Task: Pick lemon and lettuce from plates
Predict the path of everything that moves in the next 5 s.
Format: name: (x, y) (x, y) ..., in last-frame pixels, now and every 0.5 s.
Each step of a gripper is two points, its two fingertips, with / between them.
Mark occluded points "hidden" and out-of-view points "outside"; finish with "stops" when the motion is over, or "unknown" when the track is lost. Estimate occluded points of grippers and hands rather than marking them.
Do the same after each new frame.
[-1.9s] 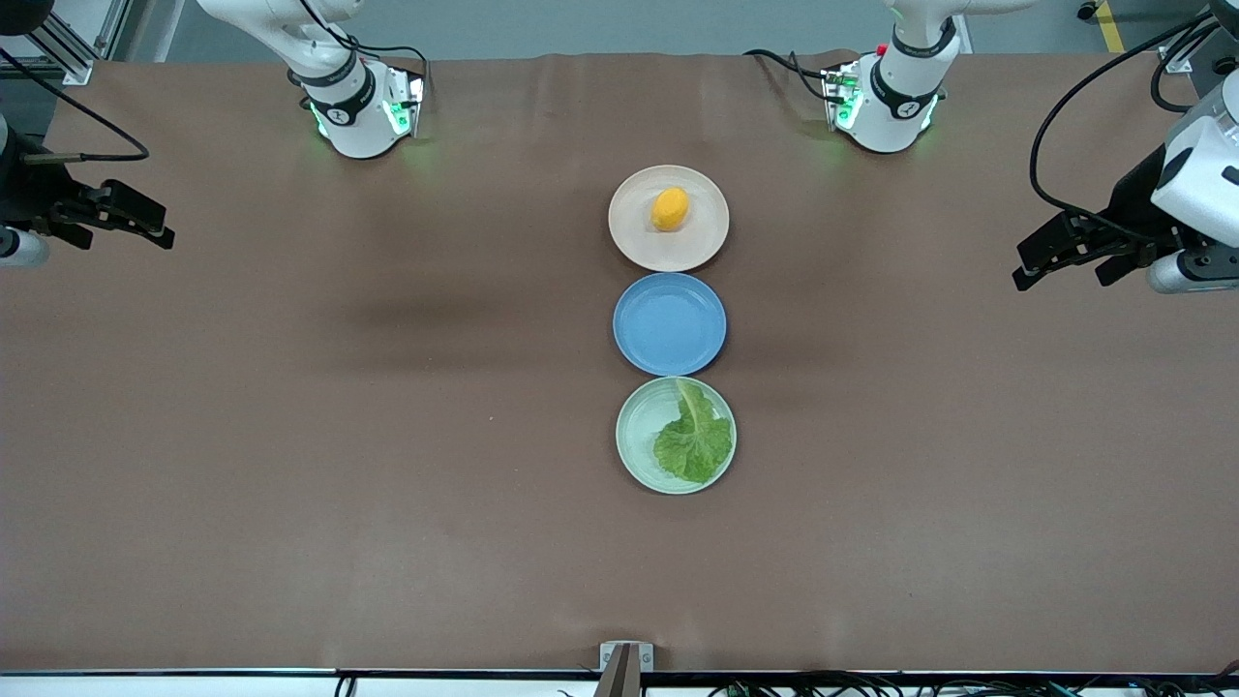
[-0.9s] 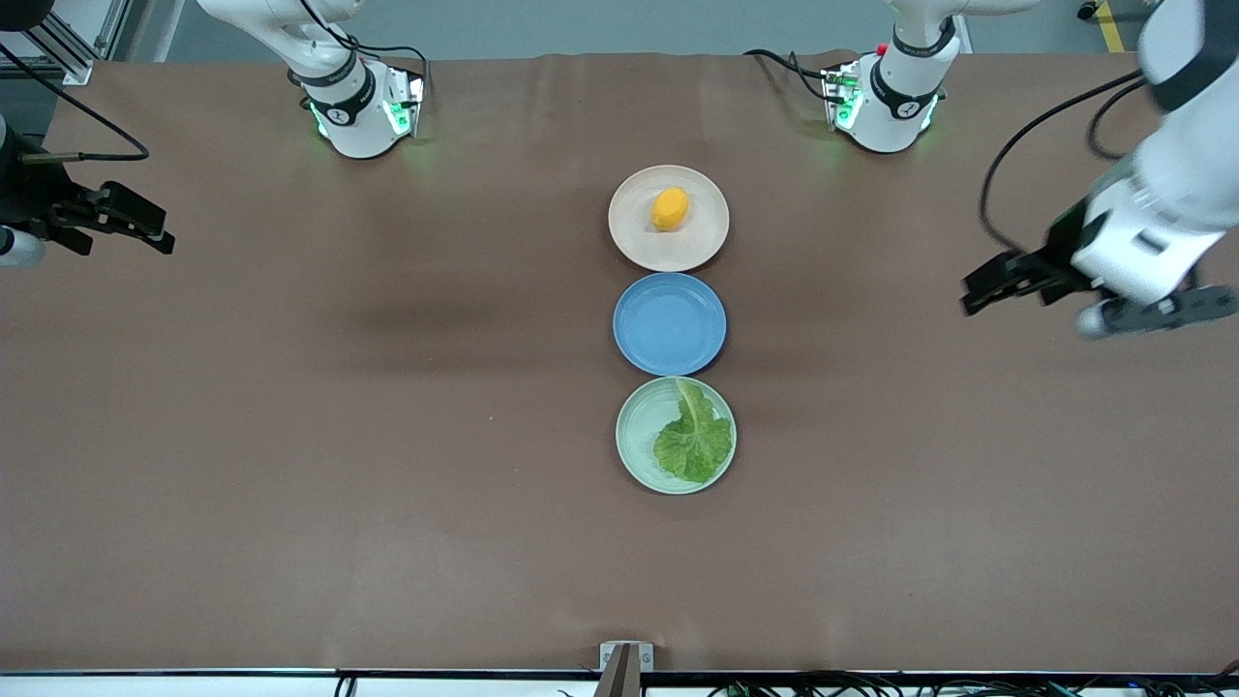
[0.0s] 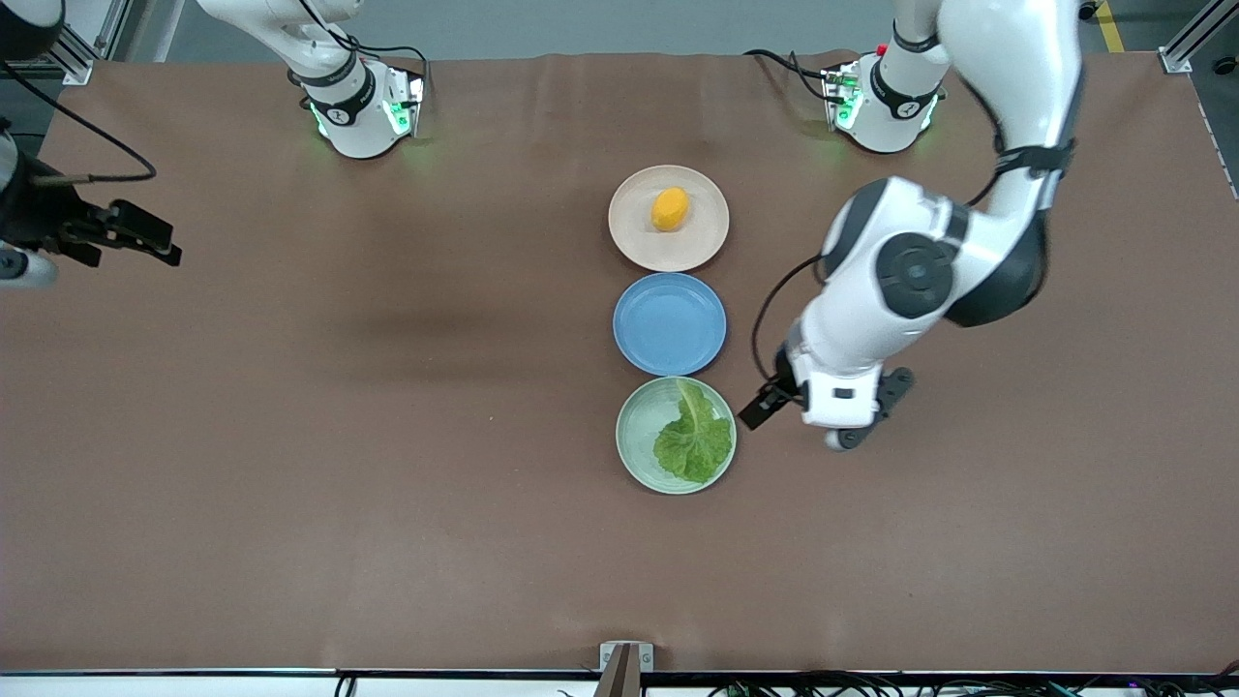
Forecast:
yellow lemon: (670, 207) (670, 207) (670, 207) (670, 207) (669, 208) (668, 211) (666, 212) (665, 214) (636, 233) (527, 293) (401, 340)
green lettuce leaf: (693, 436) (693, 436) (693, 436) (693, 436) (693, 437) (691, 442) (692, 441) (717, 429) (805, 405) (864, 385) (869, 383)
robot's left gripper: (749, 417)/(791, 375) (681, 453)/(704, 404) (673, 469)/(685, 419) (666, 462)/(679, 414) (668, 459)/(679, 416) (669, 451)/(676, 425) (668, 442)/(669, 438) (689, 421)/(690, 418) (808, 382)/(810, 379) (865, 360)/(869, 359) (875, 360)/(878, 360)
robot's right gripper: (103, 260)/(177, 259) (215, 287)/(283, 289) (414, 241)/(475, 258) (563, 210)/(614, 232) (617, 213)/(661, 235) (635, 206)/(677, 225) (645, 198)/(685, 217) (654, 203)/(684, 217) (638, 219)/(667, 232) (512, 288)/(547, 296) (382, 341)/(417, 342)

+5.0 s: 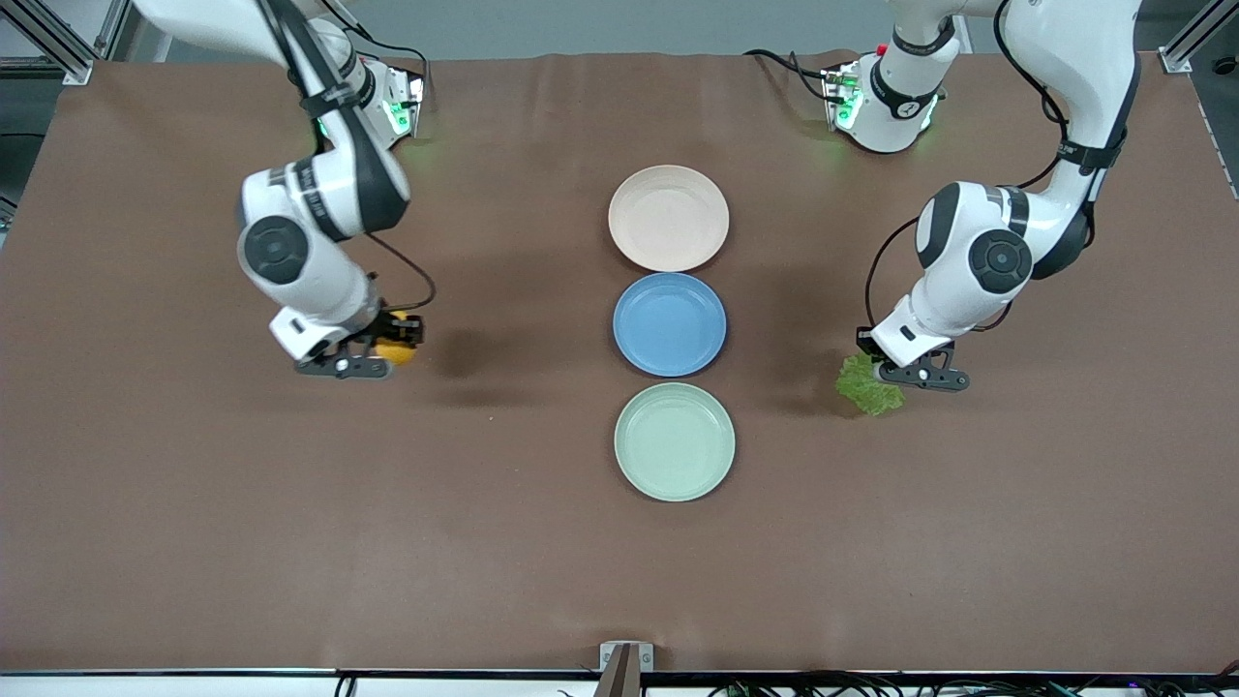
yellow lemon: (393, 343) (343, 347) (344, 349) (349, 352) stops
robot's left gripper: (875, 360)/(878, 360) (879, 356)/(889, 357) (889, 349)/(937, 354) (935, 313)/(999, 318) (1004, 273)/(1080, 275) (1039, 271)/(1123, 273) (1065, 266)/(1144, 266) stops
robot's right gripper: (376, 341)/(412, 343) (320, 347)/(353, 342) (322, 352)/(354, 347) (330, 355)/(361, 350) (333, 356)/(364, 351) (334, 356)/(374, 349) (298, 357)/(350, 348) (233, 333)/(290, 325) (130, 307)/(199, 302) (105, 307)/(176, 304) (94, 295)/(167, 292)

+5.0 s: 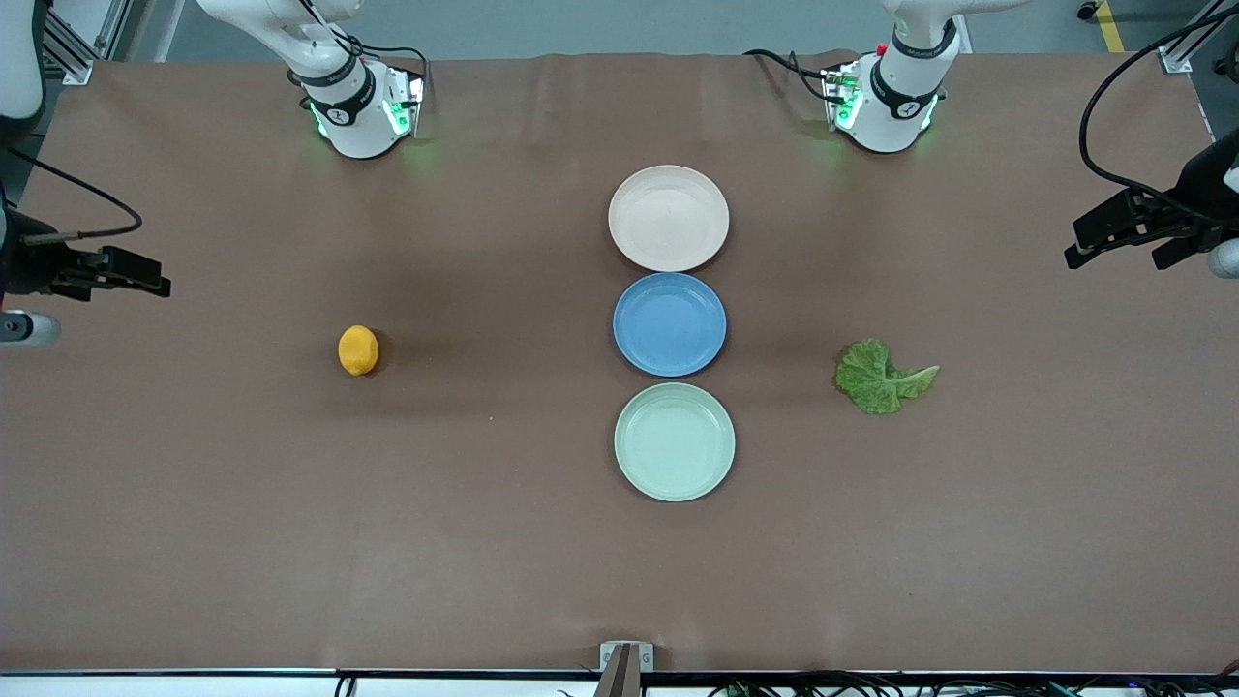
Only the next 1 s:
robot's right gripper: (93, 294)/(166, 290) (85, 265)/(159, 260) (74, 243)/(150, 239)

